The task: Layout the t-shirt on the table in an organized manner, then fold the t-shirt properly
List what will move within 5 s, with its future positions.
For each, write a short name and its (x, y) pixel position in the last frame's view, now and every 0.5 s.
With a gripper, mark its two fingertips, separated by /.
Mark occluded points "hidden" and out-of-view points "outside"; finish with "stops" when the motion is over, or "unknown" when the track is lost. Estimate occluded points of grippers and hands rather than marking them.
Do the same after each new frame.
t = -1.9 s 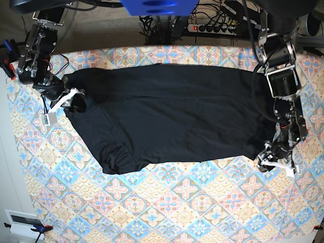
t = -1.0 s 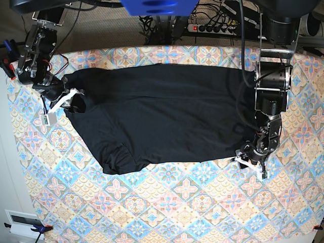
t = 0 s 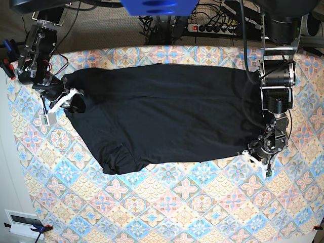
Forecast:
black t-shirt: (166, 113) (168, 115) (170, 117) (171, 118) (171, 118) (171, 118) (171, 118) (174, 117) (176, 116) (181, 106) (179, 104)
robot's left gripper: (247, 157)/(242, 157) (249, 174)/(249, 175) (264, 174)/(263, 174) (270, 173)/(269, 173) (269, 168)/(269, 168) (269, 168)/(269, 168) (269, 168)/(268, 168) (281, 175)/(280, 176) (287, 164)/(286, 164) (297, 144)/(297, 144) (289, 119)/(288, 119)
robot's right gripper: (84, 107)/(79, 107) (84, 107)/(79, 107) (81, 117)/(77, 116) (99, 139)/(91, 141) (101, 147)/(93, 149) (101, 142)/(91, 144) (103, 141)/(102, 141) (89, 148)/(89, 149) (77, 138)/(77, 138) (81, 113)/(81, 114) (82, 102)/(81, 103)

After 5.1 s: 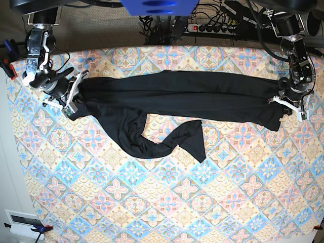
black t-shirt: (178, 103) (178, 103) (178, 103) (179, 103) (180, 102) (181, 102) (181, 102) (181, 102) (181, 102) (183, 102) (185, 102)
robot's left gripper: (285, 114)/(284, 114) (297, 114)/(292, 117) (296, 119)/(292, 122) (296, 124)/(292, 127) (294, 124)/(290, 127) (283, 138)/(279, 140) (260, 146)/(254, 147) (216, 153)/(210, 152) (199, 145)/(188, 145) (208, 160)/(207, 160) (275, 138)/(275, 138)
robot's right gripper: (81, 99)/(81, 99) (81, 97)/(75, 101) (106, 137)/(100, 141) (126, 127)/(118, 133) (128, 128)/(126, 130) (145, 122)/(145, 123) (159, 96)/(159, 97) (160, 83)/(157, 89) (153, 90)/(149, 97) (145, 97)/(141, 104) (145, 98)/(140, 105)

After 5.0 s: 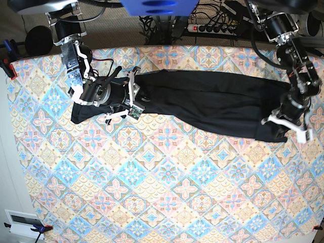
black t-shirt: (185, 102) (182, 98) (182, 98) (182, 98) (182, 98) (185, 98) (193, 100) (205, 103) (211, 104) (207, 103) (204, 103)
robot's left gripper: (272, 140)/(272, 141) (279, 120)/(278, 121) (300, 111)/(290, 115) (288, 110)/(276, 111) (285, 106)/(273, 107) (265, 104)/(254, 105) (270, 111)/(268, 112) (314, 125)/(312, 126) (281, 119)/(278, 119) (259, 116)/(257, 116) (256, 118)/(253, 118)

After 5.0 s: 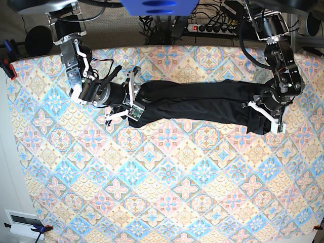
black t-shirt: (204, 103) (207, 103) (208, 103) (210, 102) stops
robot's left gripper: (256, 118)/(253, 118) (269, 116)/(257, 116) (251, 105)/(241, 106) (241, 97)/(232, 96) (278, 111)/(270, 113) (266, 101)/(257, 102) (275, 98)/(266, 98) (270, 103)/(261, 103) stops
robot's right gripper: (145, 99)/(141, 106) (146, 99)/(141, 106) (146, 100)/(141, 107) (145, 100)/(141, 107) (143, 100)/(138, 107) (134, 104)/(129, 111) (137, 99)/(129, 106) (120, 101)/(109, 107) (140, 101)/(129, 108) (145, 94)/(137, 100) (145, 90)/(144, 91)

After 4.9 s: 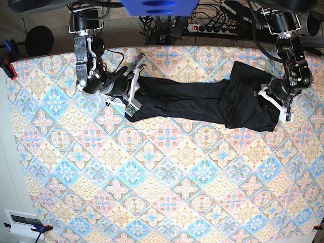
black t-shirt: (210, 100) (209, 98) (209, 98) (209, 98) (209, 98) (210, 98) (210, 98) (205, 102) (199, 105) stops
robot's left gripper: (269, 105)/(260, 105) (269, 105)/(260, 105) (268, 106)/(259, 106) (262, 114)/(254, 114) (261, 116)/(253, 117) (262, 119)/(253, 119) (260, 118)/(251, 119) (256, 125)/(248, 126) (266, 126)/(259, 129) (264, 129)/(257, 131) (277, 135)/(271, 138)
robot's right gripper: (144, 89)/(144, 90) (143, 82)/(143, 83) (144, 82)/(137, 89) (123, 84)/(114, 88) (136, 93)/(129, 96) (154, 91)/(147, 94) (151, 90)/(150, 90) (139, 106)/(138, 106) (130, 116)/(129, 116) (135, 115)/(134, 115) (135, 115)/(135, 115)

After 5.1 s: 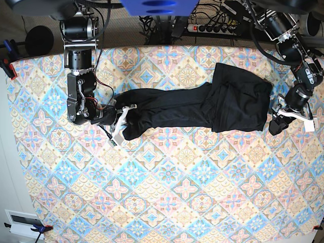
robot's left gripper: (278, 132)/(272, 135) (278, 129)/(271, 133) (277, 125)/(270, 128) (273, 118)/(267, 122) (272, 118)/(266, 122) (272, 119)/(266, 122) (274, 110)/(268, 113) (270, 108)/(270, 108) (272, 118)/(272, 118) (267, 105)/(267, 106) (267, 106)/(267, 106)

